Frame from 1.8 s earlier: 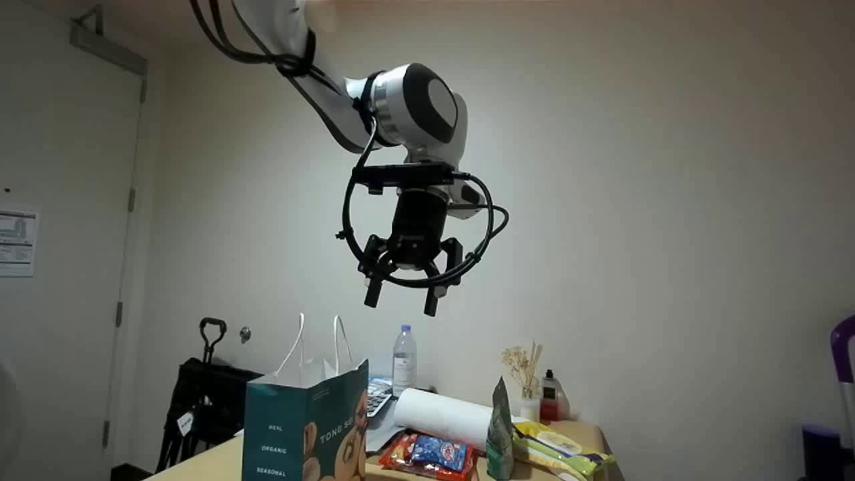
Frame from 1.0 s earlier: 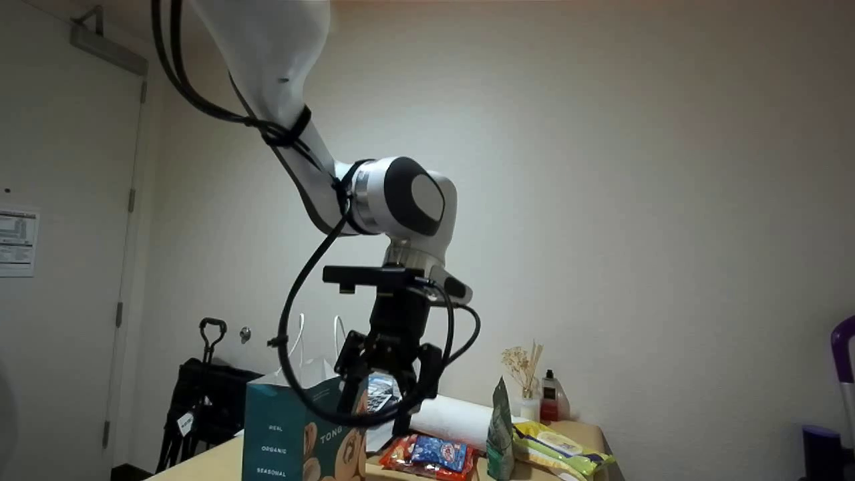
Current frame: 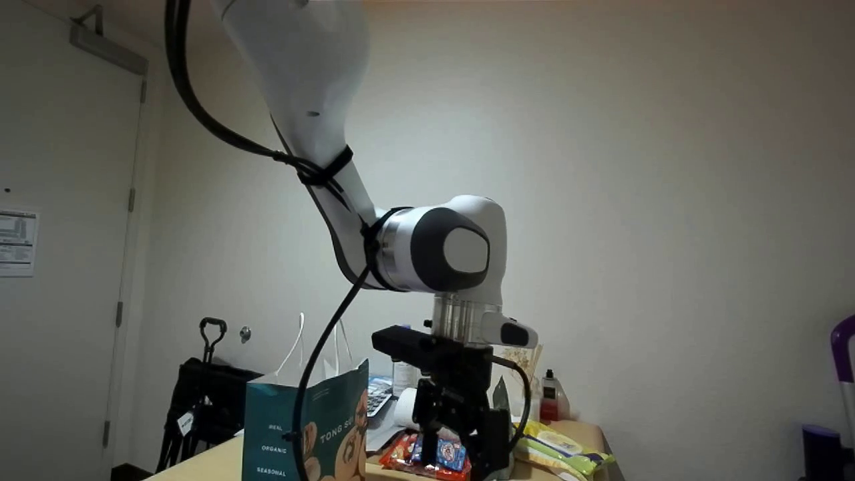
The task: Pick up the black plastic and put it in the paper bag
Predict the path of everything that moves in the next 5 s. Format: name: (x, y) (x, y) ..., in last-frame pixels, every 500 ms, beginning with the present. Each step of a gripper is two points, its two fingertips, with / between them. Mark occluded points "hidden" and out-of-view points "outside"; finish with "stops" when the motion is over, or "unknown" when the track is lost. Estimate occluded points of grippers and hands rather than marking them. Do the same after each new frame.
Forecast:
gripper: outside/(428, 469) outside/(466, 475) outside outside outside outside outside outside outside (486, 416)/(485, 416) (480, 412)/(477, 411)

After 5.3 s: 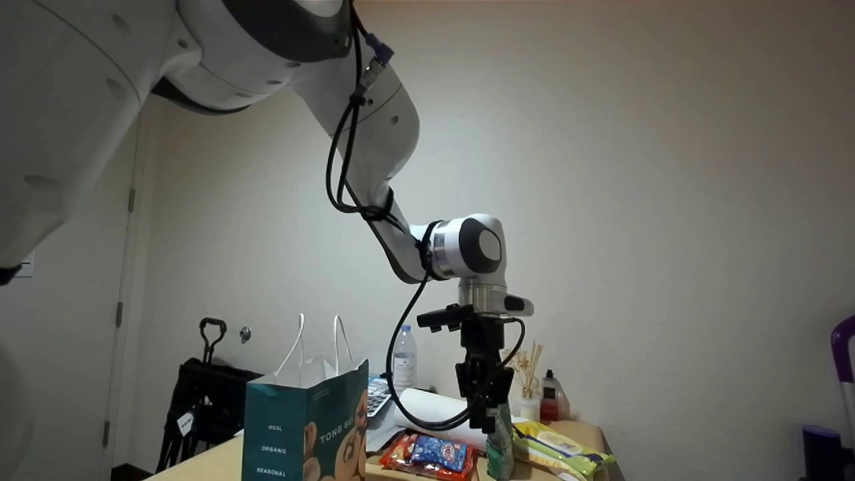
gripper: (488, 432)/(477, 429) outside/(470, 472) outside outside outside outside outside outside outside outside (439, 443)/(438, 442)

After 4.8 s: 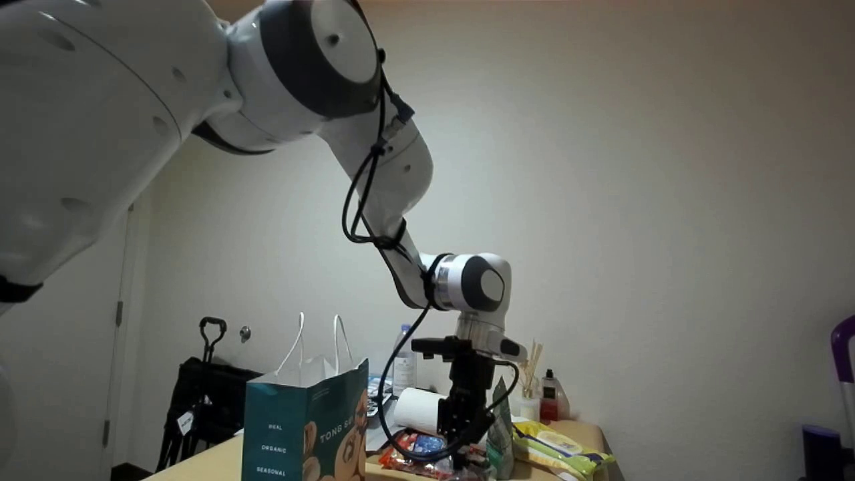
black and clear plastic packet: (464, 472) (446, 458) (429, 416) (411, 372) (394, 329) (374, 280) (331, 293) (320, 309) (318, 315) (327, 304) (333, 300)
gripper: (456, 472)/(454, 471) (434, 443)/(433, 442) (425, 400)/(423, 399) (379, 346)/(379, 346) (382, 322)/(381, 322) (359, 272)/(359, 272) (320, 280)/(320, 280) (315, 287)/(315, 287) (294, 316)/(294, 317) (308, 312)/(308, 312) (316, 285)/(317, 285)

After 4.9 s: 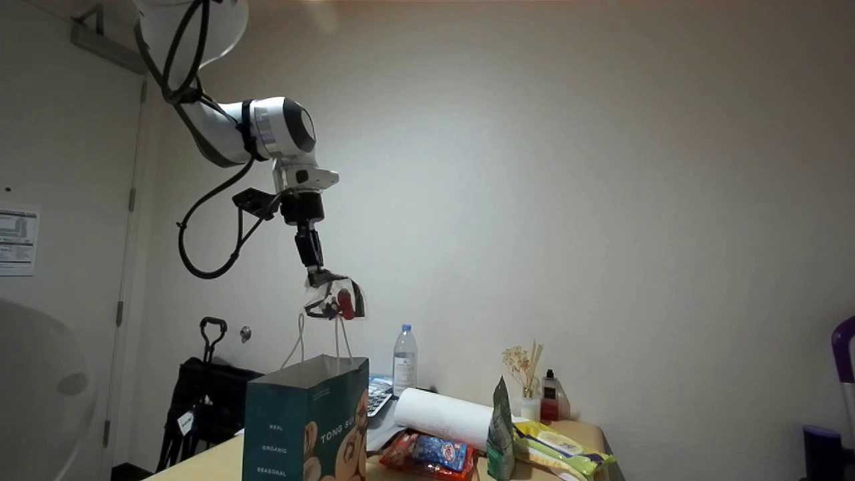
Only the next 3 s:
black and clear plastic packet: (334, 295) (330, 312) (324, 330) hidden hidden hidden hidden
gripper: (318, 286)/(318, 286) (311, 299)/(311, 299) (303, 317)/(304, 318) (300, 321)/(303, 322) (297, 316)/(305, 320) (307, 292)/(315, 296) unknown

